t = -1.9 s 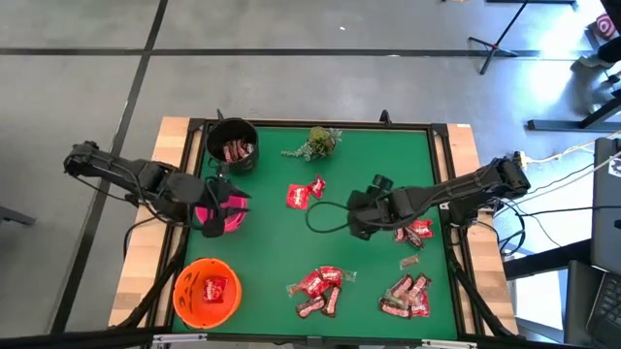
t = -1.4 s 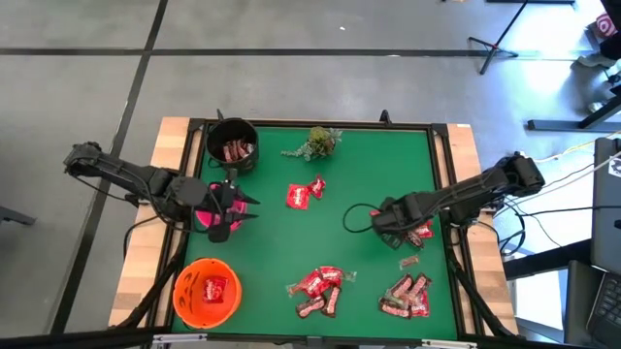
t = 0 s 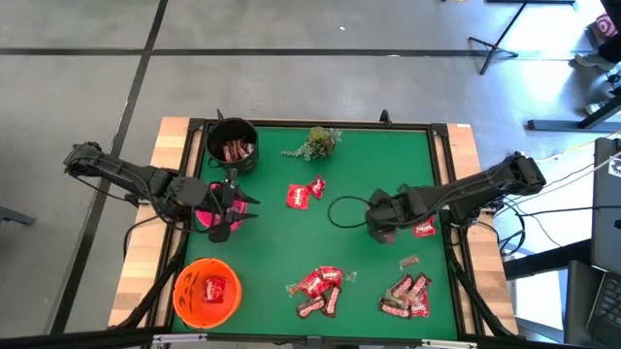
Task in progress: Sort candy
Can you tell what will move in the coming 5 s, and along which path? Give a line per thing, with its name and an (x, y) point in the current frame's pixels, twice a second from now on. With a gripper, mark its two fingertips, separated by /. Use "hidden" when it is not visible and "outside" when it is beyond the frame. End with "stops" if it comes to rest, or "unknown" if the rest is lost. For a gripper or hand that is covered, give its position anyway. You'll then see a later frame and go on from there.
brown candy bar: (386, 233) (325, 198) (308, 182) (290, 177) (269, 165) (248, 153) (239, 148) stops
robot's left gripper: (259, 205)/(258, 216) (271, 193)/(270, 207) (302, 180)/(303, 197) (309, 184)/(309, 196) (301, 182)/(302, 185) (233, 136)/(236, 139) (227, 135)/(236, 143) (248, 139)/(250, 151) (251, 163)/(249, 175) (255, 168)/(254, 180) (269, 176)/(268, 187)
robot's right gripper: (382, 214)/(383, 213) (323, 190)/(324, 188) (306, 174)/(307, 171) (296, 179)/(296, 177) (296, 187)/(299, 174) (305, 188)/(311, 169) (312, 180)/(318, 163) (342, 185)/(350, 170) (370, 198)/(381, 183) (385, 218)/(395, 206) (413, 226)/(425, 218)

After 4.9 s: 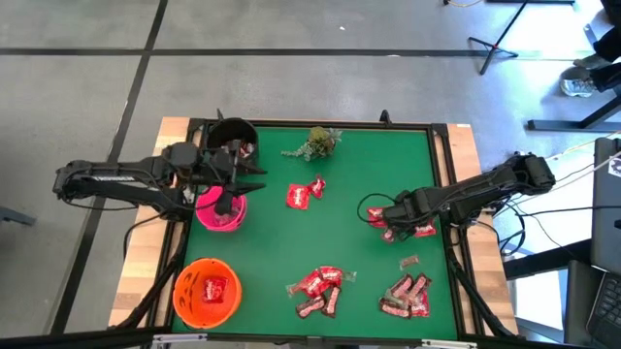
square red candy packet: (423, 226) (425, 227) (402, 223) (363, 216) (323, 209) (300, 210) (290, 207) (283, 209) (229, 233) (210, 267) (206, 281)
robot's left gripper: (267, 174)/(265, 186) (272, 179)/(271, 191) (272, 184)/(270, 195) (271, 186)/(268, 198) (271, 194)/(268, 206) (287, 200)/(283, 217) (297, 205)/(293, 221) (286, 212)/(286, 213) (228, 236)/(227, 238) (205, 270)/(205, 272) (200, 287)/(198, 291)
robot's right gripper: (411, 226)/(423, 217) (413, 231)/(426, 224) (418, 231)/(424, 226) (401, 214)/(402, 214) (322, 204)/(322, 204) (302, 213)/(302, 212) (294, 212)/(294, 211) (296, 215)/(295, 207) (312, 216)/(311, 201) (314, 214)/(314, 199) (314, 211)/(315, 197)

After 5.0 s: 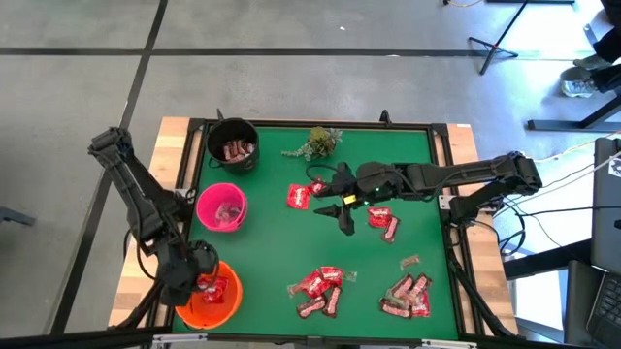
square red candy packet: (206, 281) (217, 285) stops
small red wrapped candy: (316, 186) (316, 186) (316, 186) (316, 186) (316, 186) (313, 186) (301, 186) (283, 200) (279, 205) (275, 209) (242, 241)
robot's left gripper: (200, 287)/(198, 291) (203, 280)/(200, 289) (228, 232)/(224, 242) (238, 223)/(235, 233) (245, 221)/(242, 230) (246, 215)/(244, 224) (257, 200)/(257, 213) (274, 196)/(275, 214) (283, 195)/(286, 211) (284, 204)/(285, 210) (250, 241)/(251, 247)
robot's right gripper: (314, 211)/(315, 197) (318, 199)/(322, 185) (316, 184)/(323, 174) (317, 183)/(324, 175) (317, 190)/(322, 184) (317, 188)/(319, 187) (296, 193)/(297, 191) (284, 205)/(284, 203) (283, 209)/(284, 207) (283, 218)/(283, 205) (296, 229)/(296, 212)

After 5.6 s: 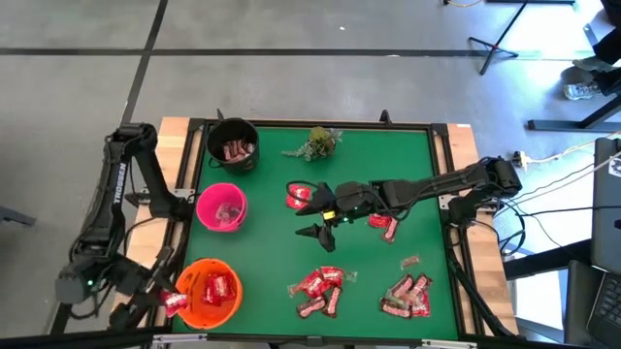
small red wrapped candy: (175, 302) (189, 282) (211, 279) stops
robot's left gripper: (180, 300)/(176, 307) (192, 277)/(189, 285) (207, 267)/(201, 284) (226, 230)/(225, 247) (231, 207)/(233, 222) (239, 215)/(238, 231) (250, 218)/(248, 233) stops
robot's right gripper: (296, 232)/(296, 215) (293, 228)/(295, 211) (294, 227)/(295, 210) (293, 221)/(296, 204) (295, 205)/(302, 189) (295, 200)/(303, 186) (298, 196)/(307, 185) (297, 196)/(305, 184) (299, 202)/(307, 191) (304, 202)/(304, 202) (299, 205)/(299, 204)

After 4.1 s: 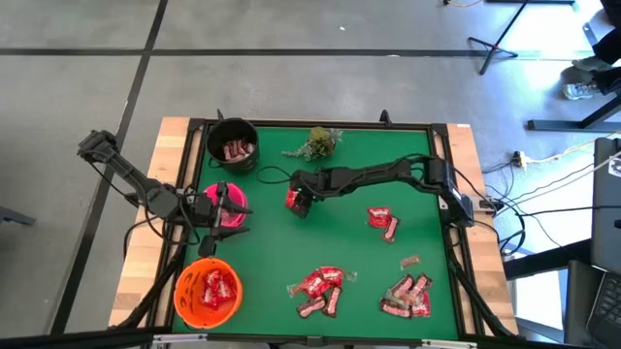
square red candy packet: (295, 199) (296, 202) (296, 205) (297, 208) (296, 209) (296, 208) hidden hidden (295, 207) (296, 207) (291, 214)
robot's right gripper: (300, 203)/(307, 193) (304, 202)/(304, 201) (298, 207)/(299, 206) (296, 212)/(303, 196) (299, 217)/(305, 203) (301, 212)/(303, 206) (287, 212)/(289, 207) (294, 211)/(296, 205) (294, 211)/(302, 194) (299, 213)/(307, 197) (302, 206)/(302, 206)

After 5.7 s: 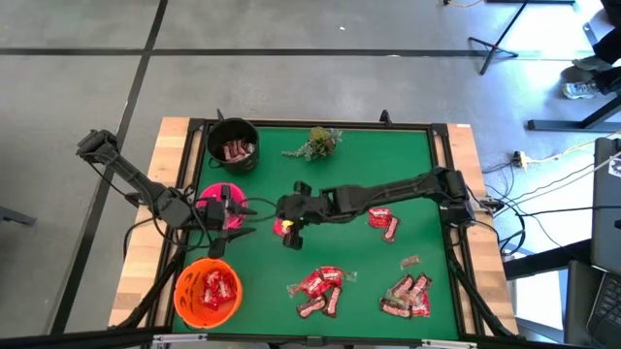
square red candy packet: (282, 226) (284, 223) (285, 219) (285, 217) (282, 215) (278, 214) (273, 214) (267, 214) (259, 220) (241, 253) (226, 279)
robot's left gripper: (257, 215)/(256, 230) (257, 215)/(256, 230) (257, 215)/(256, 230) (257, 215)/(256, 230) (257, 215)/(256, 230) (256, 211)/(256, 225) (257, 206)/(259, 219) (263, 206)/(265, 219) (265, 218)/(265, 219) (253, 238)/(253, 238) (215, 284)/(215, 284)
robot's right gripper: (279, 216)/(279, 216) (283, 226)/(288, 210) (286, 229)/(292, 211) (292, 218)/(294, 213) (292, 214)/(292, 212) (285, 213)/(286, 211) (273, 216)/(274, 214) (267, 218)/(268, 215) (268, 219)/(268, 216) (279, 229)/(283, 214) (311, 233)/(315, 219)

